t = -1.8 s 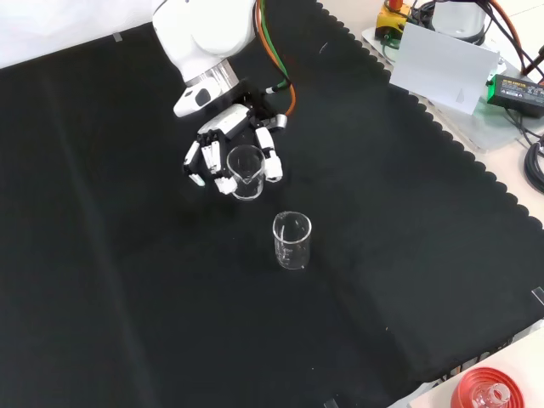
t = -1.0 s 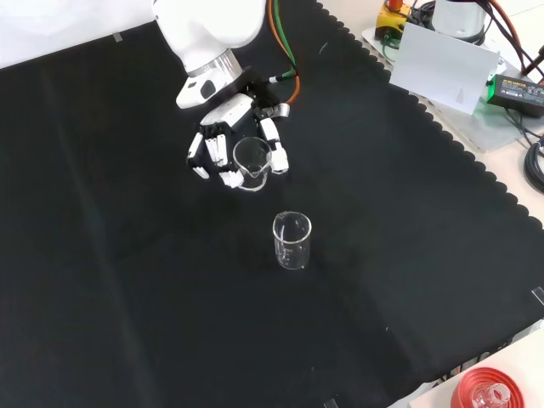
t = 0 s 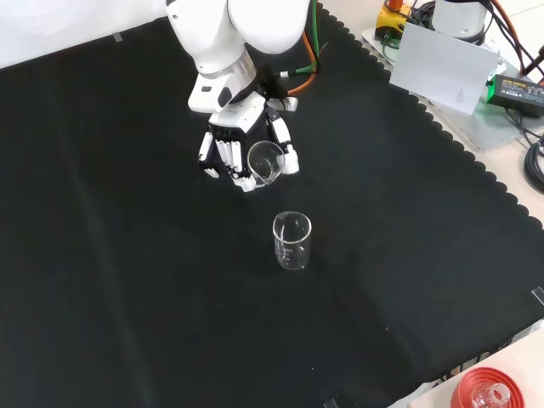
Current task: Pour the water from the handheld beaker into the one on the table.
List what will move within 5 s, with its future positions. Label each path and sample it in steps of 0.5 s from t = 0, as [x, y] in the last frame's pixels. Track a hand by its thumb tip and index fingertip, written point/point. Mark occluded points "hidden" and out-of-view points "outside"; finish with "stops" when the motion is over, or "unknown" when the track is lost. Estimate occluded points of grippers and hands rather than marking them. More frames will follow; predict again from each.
clear glass beaker: [265, 164] [271, 170] [276, 176] [281, 182] [282, 185] stops
five-fingered robot hand: [291, 170]/[251, 187] [295, 175]/[256, 194] [300, 180]/[261, 200] [304, 184]/[265, 206] [305, 185]/[267, 210] [306, 187]/[268, 213] stops

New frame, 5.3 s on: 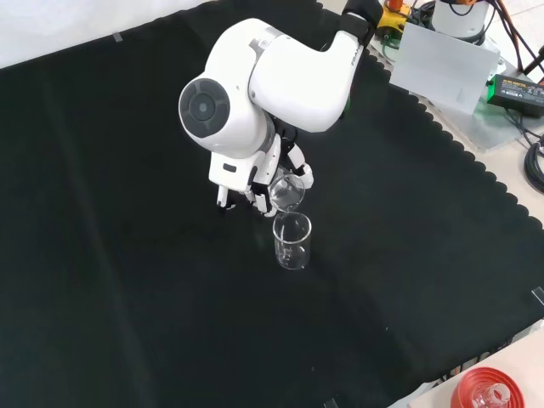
clear glass beaker: [286, 188] [289, 188] [290, 189] [292, 192] [293, 198] [297, 199] [298, 198] [296, 196] stops
five-fingered robot hand: [307, 184]/[271, 212] [309, 184]/[274, 213] [310, 185]/[275, 215] [311, 188]/[274, 217] [312, 194]/[274, 222] [316, 195]/[277, 224] [317, 194]/[278, 223] [315, 192]/[276, 221] stops

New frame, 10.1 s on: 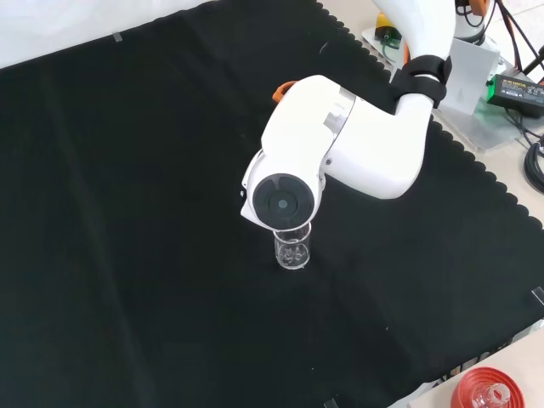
clear glass beaker: [300, 191] [300, 191] [300, 191] [299, 191] [298, 191] [298, 191] [297, 188] [291, 181] [280, 171] [273, 167] [269, 168]
five-fingered robot hand: [319, 189]/[279, 213] [319, 189]/[279, 213] [318, 189]/[278, 213] [318, 189]/[278, 213] [317, 189]/[277, 213] [317, 188]/[277, 213] [316, 185]/[275, 210] [310, 179]/[268, 204] [300, 168]/[258, 192] [295, 165]/[252, 188] [293, 167]/[250, 190]

